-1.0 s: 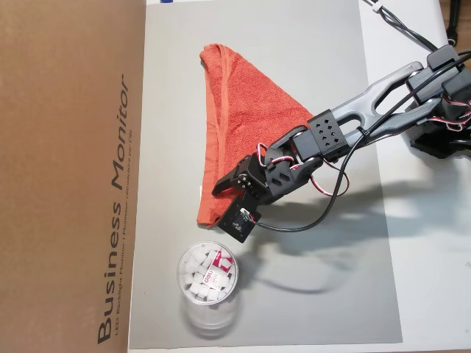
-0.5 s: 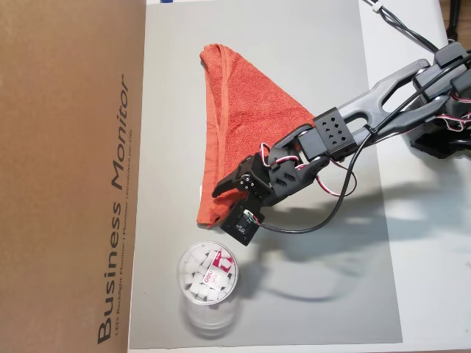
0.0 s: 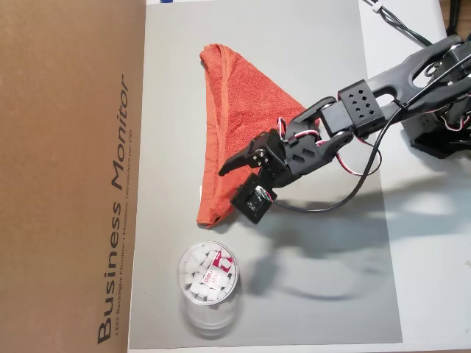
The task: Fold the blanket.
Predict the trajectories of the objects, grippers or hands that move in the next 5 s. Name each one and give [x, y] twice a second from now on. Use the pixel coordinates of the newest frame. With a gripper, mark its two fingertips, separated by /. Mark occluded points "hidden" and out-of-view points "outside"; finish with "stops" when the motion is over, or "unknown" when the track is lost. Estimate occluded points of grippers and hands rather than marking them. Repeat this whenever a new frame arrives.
gripper: [233, 189]/[220, 177] [237, 154]/[228, 137] [250, 101]/[248, 92] [267, 69]/[267, 68] [293, 66]/[293, 66] [306, 60]/[306, 60] [316, 69]/[316, 69] [318, 84]/[318, 84] [316, 100]/[316, 100] [315, 107]/[315, 107] [318, 112]/[318, 112]

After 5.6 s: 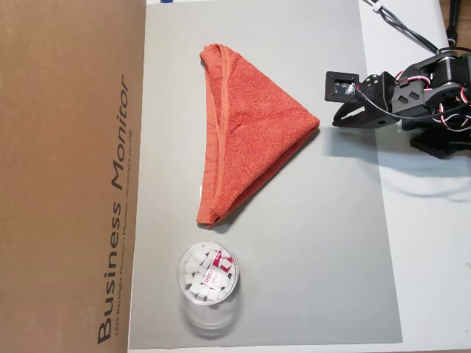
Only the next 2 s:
gripper: [334, 122]/[334, 122] [347, 127]/[347, 127] stops

